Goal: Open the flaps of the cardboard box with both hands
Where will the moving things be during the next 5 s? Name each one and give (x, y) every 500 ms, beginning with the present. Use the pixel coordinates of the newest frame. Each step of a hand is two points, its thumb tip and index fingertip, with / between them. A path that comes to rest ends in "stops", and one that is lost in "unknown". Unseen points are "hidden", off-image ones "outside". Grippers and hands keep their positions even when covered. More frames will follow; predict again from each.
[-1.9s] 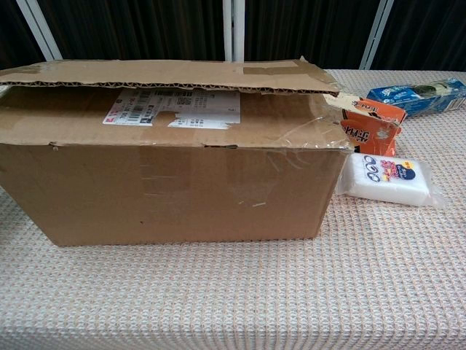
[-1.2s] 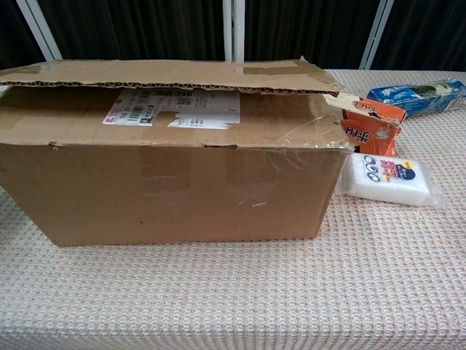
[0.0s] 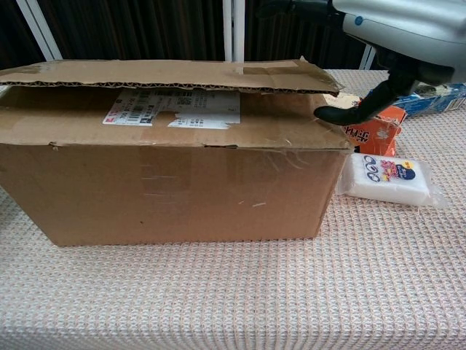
brown cardboard box: (173, 149) (172, 141) (172, 131) (172, 131) (173, 139) (173, 141) (173, 141) (173, 139) (172, 129) (173, 123) (177, 121)
left robot hand: outside outside outside outside outside outside (115, 42)/(138, 59) (108, 45)/(123, 64) outside outside outside
right robot hand: (316, 112)/(258, 12) (269, 55)/(237, 0) outside outside outside outside outside outside outside outside outside

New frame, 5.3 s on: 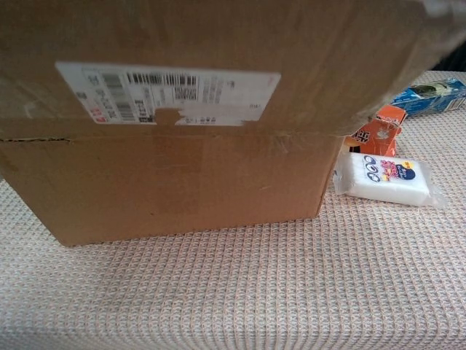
brown cardboard box: (180, 120) (166, 154) (166, 154) (166, 154) (166, 154) (166, 154) (157, 155) (147, 154) (145, 153) (144, 153) (144, 149)
left robot hand: outside outside (117, 41)/(154, 31) (136, 74)/(163, 55) (150, 108)/(170, 82) (152, 128)/(171, 101) (130, 125)/(155, 100) (106, 77)/(125, 62) outside outside outside

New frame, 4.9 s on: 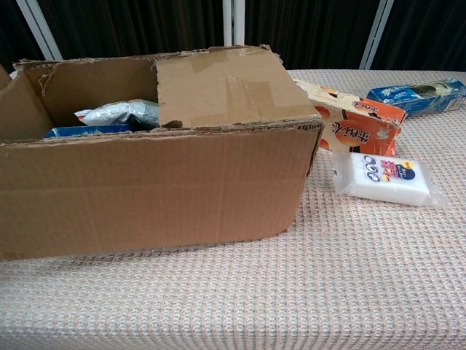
brown cardboard box: (144, 149) (145, 149) (145, 149) (145, 149) (145, 149) (146, 149) (166, 145) (170, 144) (173, 143) (180, 142) (175, 146)
right robot hand: outside outside outside (177, 16)/(151, 36) (139, 43)/(122, 87) (155, 50)/(153, 96) (186, 4)/(183, 48) outside outside outside outside

